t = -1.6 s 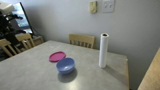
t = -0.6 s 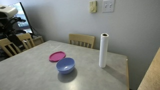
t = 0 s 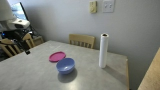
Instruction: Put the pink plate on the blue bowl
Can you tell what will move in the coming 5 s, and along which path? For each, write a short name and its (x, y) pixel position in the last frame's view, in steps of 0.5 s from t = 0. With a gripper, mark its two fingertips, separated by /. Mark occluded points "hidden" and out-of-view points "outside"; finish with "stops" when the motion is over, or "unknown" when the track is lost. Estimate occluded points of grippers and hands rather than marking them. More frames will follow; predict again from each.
gripper: (29, 53)/(22, 48) (31, 56)/(24, 53) (33, 56)/(26, 52) (42, 52)/(36, 49) (48, 53)/(42, 51) (48, 53)/(42, 51) (51, 53)/(46, 51) (53, 52)/(48, 50) (53, 55)/(48, 53) (54, 54)/(49, 53) (54, 54)/(51, 53)

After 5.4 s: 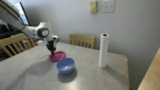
pink plate: (58, 56) (59, 56) (58, 53) (56, 50) (49, 48) (57, 49) (65, 52) (66, 57) (65, 60) (65, 62) (65, 63)
gripper: (54, 54)/(53, 54) (54, 54)/(54, 54) (54, 51)/(53, 51) (52, 49)/(52, 49) (45, 47)/(44, 47) (52, 48)/(51, 48) (59, 50)/(59, 50) (59, 54)/(58, 54) (59, 57)/(58, 57) (59, 59)/(58, 59) (59, 60)/(58, 59)

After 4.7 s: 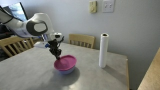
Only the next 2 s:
gripper: (59, 59)/(58, 59) (60, 60)/(58, 59) (61, 57)/(56, 56) (60, 52)/(54, 51) (54, 48)/(47, 47)

